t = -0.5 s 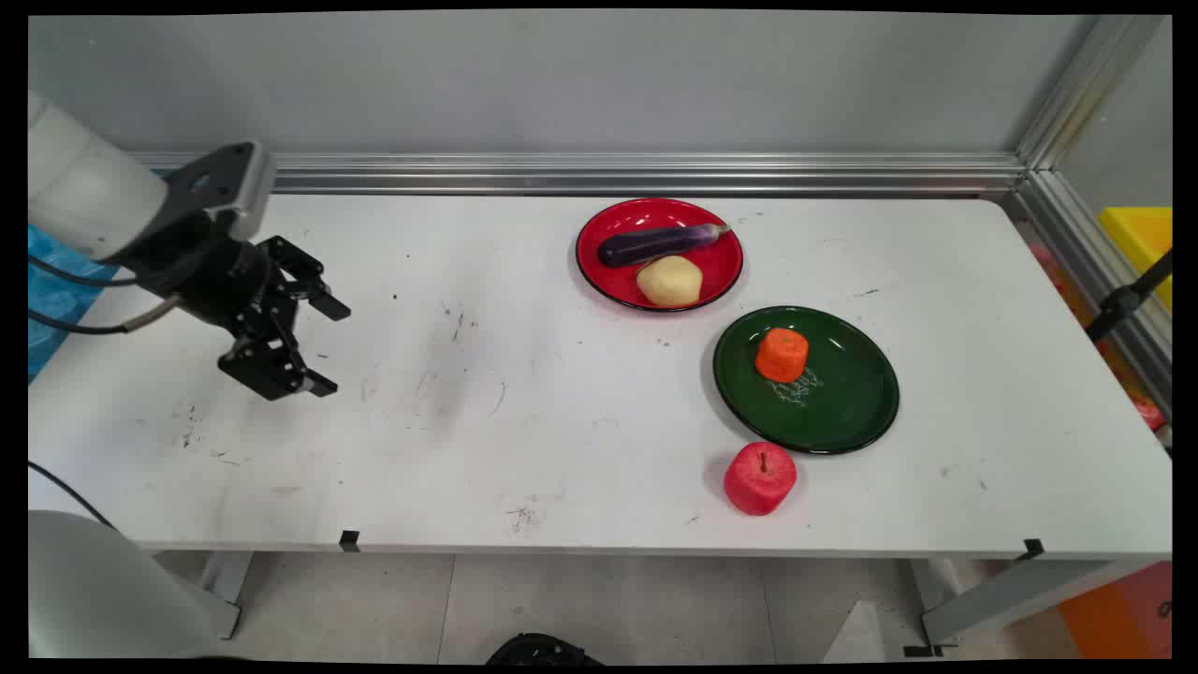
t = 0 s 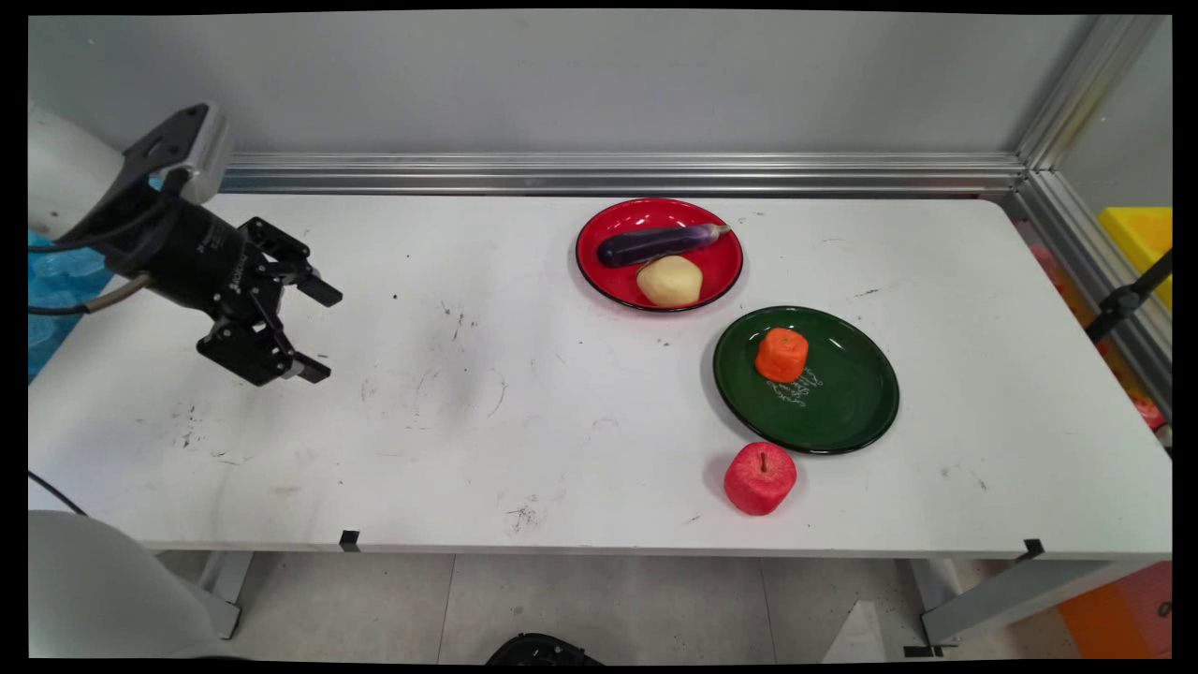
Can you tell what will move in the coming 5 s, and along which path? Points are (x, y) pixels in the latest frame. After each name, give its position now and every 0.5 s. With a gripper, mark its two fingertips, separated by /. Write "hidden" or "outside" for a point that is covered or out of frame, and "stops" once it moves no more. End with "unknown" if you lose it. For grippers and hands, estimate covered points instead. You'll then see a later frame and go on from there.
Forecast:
orange carrot piece: (782, 354) (782, 354) (782, 354) (782, 354) (782, 354) (782, 354) (782, 354) (782, 354) (784, 343) (761, 326) (708, 315)
black robot gripper: (326, 374)/(339, 298) (418, 362)/(422, 286) (510, 350)/(505, 275) (598, 342)/(585, 269) (665, 350)/(656, 286) (733, 358)/(727, 303) (776, 366)/(772, 318) (783, 371)/(778, 332) (784, 363)/(780, 325) (760, 347)/(760, 308) (704, 335)/(709, 296)

